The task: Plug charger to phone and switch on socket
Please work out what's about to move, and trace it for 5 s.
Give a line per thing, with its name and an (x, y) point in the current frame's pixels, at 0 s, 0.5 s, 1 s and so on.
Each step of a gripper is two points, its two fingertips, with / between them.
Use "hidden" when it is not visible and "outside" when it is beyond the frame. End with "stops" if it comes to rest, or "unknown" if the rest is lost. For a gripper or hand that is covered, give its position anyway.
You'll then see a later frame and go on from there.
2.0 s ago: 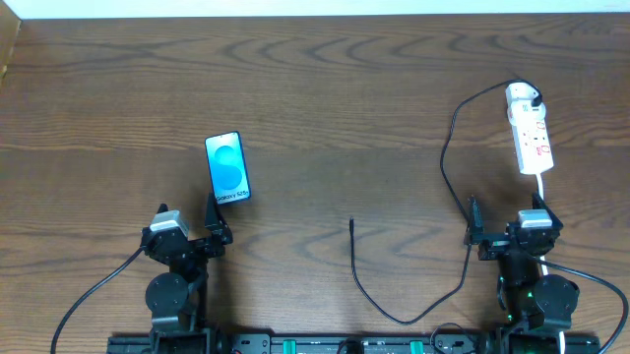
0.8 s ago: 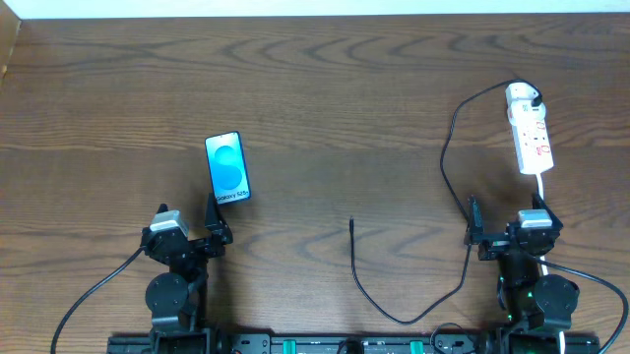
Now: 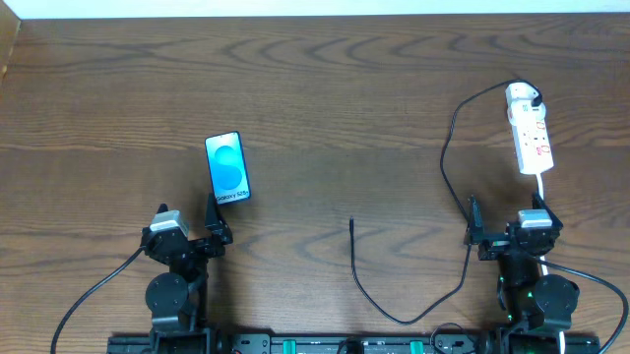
robot's left gripper: (167, 205)/(211, 196) (167, 205)/(211, 196) (167, 205)/(211, 196) (167, 205)/(211, 196) (167, 205)/(211, 196) (167, 205)/(211, 196) (168, 205)/(211, 196) (154, 196)/(203, 188) (152, 156)/(202, 151) (171, 140)/(215, 137) (189, 155)/(234, 150)

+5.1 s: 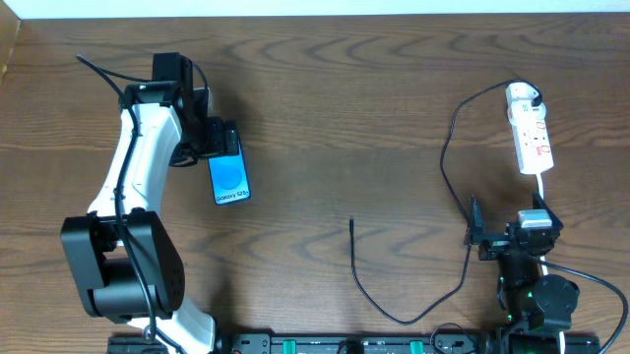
robot's left gripper: (189, 155)/(234, 150) (189, 151)/(234, 145) (193, 156)/(237, 147) (207, 169)/(249, 162) stops

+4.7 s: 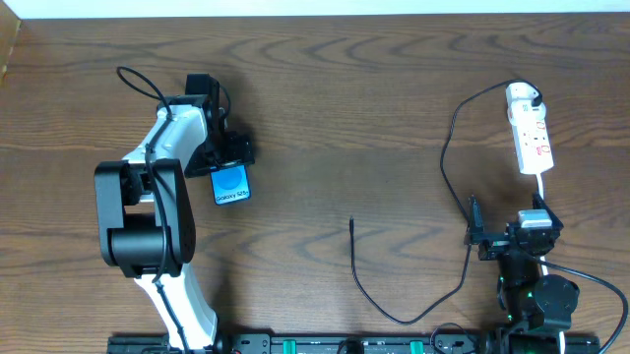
blue-screen smartphone: (227, 168) (227, 168) (227, 168) (227, 169) (225, 169) (225, 169) (225, 170) (225, 171) (224, 168) (222, 165) (246, 167)
robot's left gripper: (206, 172)/(246, 163) (205, 172)/(247, 163) (205, 172)/(246, 164) (206, 171)/(244, 164) (209, 171)/(242, 164) (210, 170)/(240, 164) (210, 170)/(240, 164) (210, 173)/(240, 167) (210, 174)/(240, 168) (206, 165)/(237, 159) (234, 166)/(262, 156)

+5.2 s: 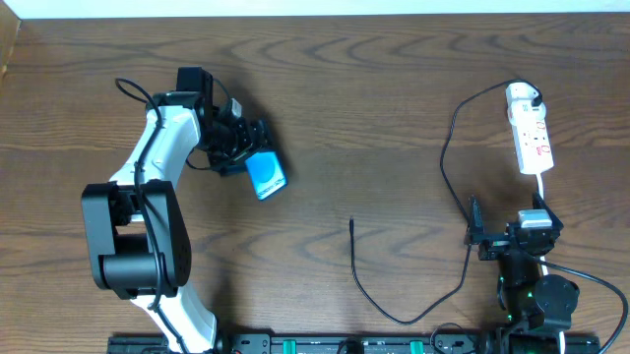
blue-screen smartphone: (261, 166) (293, 154) (297, 148) (301, 141) (304, 134) stops
robot's left gripper: (252, 164)/(276, 148) (289, 157)/(299, 127) (301, 149)/(303, 113) stops
robot's right gripper: (473, 198)/(531, 194) (473, 198)/(531, 194) (473, 198)/(531, 194) (473, 198)/(531, 194) (473, 198)/(531, 194) (473, 198)/(531, 194) (473, 198)/(531, 194) (473, 198)/(531, 194) (473, 198)/(531, 194) (474, 198)/(531, 193) (500, 184)/(564, 188)

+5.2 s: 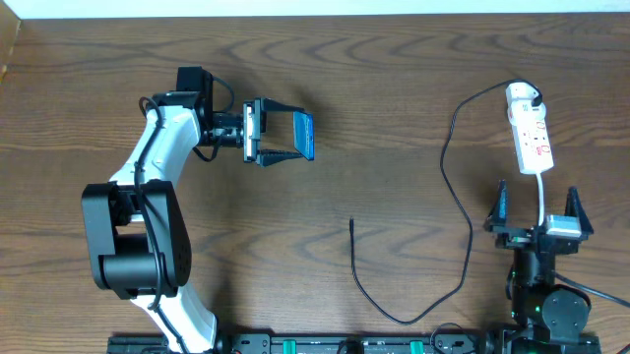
blue-screen smartphone: (303, 136) (303, 136) (303, 138) (302, 140) (304, 145) (307, 149) (310, 154) (324, 156) (340, 156) (352, 158) (356, 158)
robot's left gripper: (302, 150)/(303, 112) (302, 150)/(303, 112) (301, 151)/(302, 115) (298, 154)/(301, 119) (294, 158)/(299, 123) (296, 169)/(303, 136) (307, 170)/(315, 138) (319, 172)/(327, 140) (338, 170)/(348, 137) (349, 172)/(360, 139) (354, 158)/(356, 153)
robot's right gripper: (504, 182)/(569, 187) (506, 132)/(574, 129) (471, 79)/(520, 77) (440, 67)/(473, 75) (383, 86)/(412, 94) (334, 118)/(359, 123) (326, 148)/(354, 152) (323, 156)/(352, 157) (331, 157)/(359, 159) (337, 157)/(359, 159) (344, 153)/(364, 156)

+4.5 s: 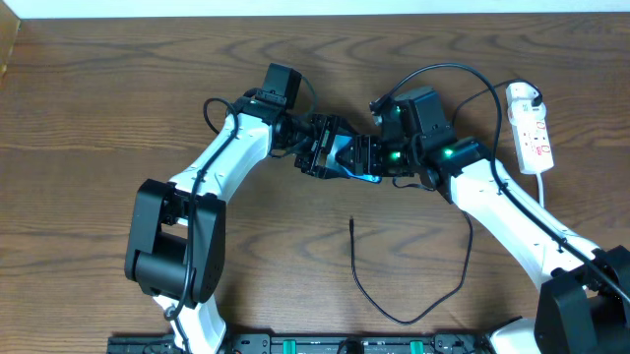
blue-screen smartphone: (352, 158) (356, 158) (359, 158) (359, 158) (360, 157) (363, 152) (356, 148) (348, 148) stops
robot's left gripper: (349, 172)/(360, 139) (354, 158)/(356, 153) (351, 153)/(352, 152) (352, 153)/(352, 151) (348, 173)/(360, 131) (344, 171)/(356, 128) (341, 168)/(353, 122) (341, 165)/(352, 119) (341, 165)/(352, 119) (341, 161)/(351, 123) (342, 159)/(350, 125)
robot's right gripper: (337, 157)/(359, 159) (344, 153)/(364, 156) (343, 151)/(363, 154) (343, 151)/(362, 154) (345, 150)/(364, 153) (347, 141)/(366, 145) (352, 141)/(353, 142) stops

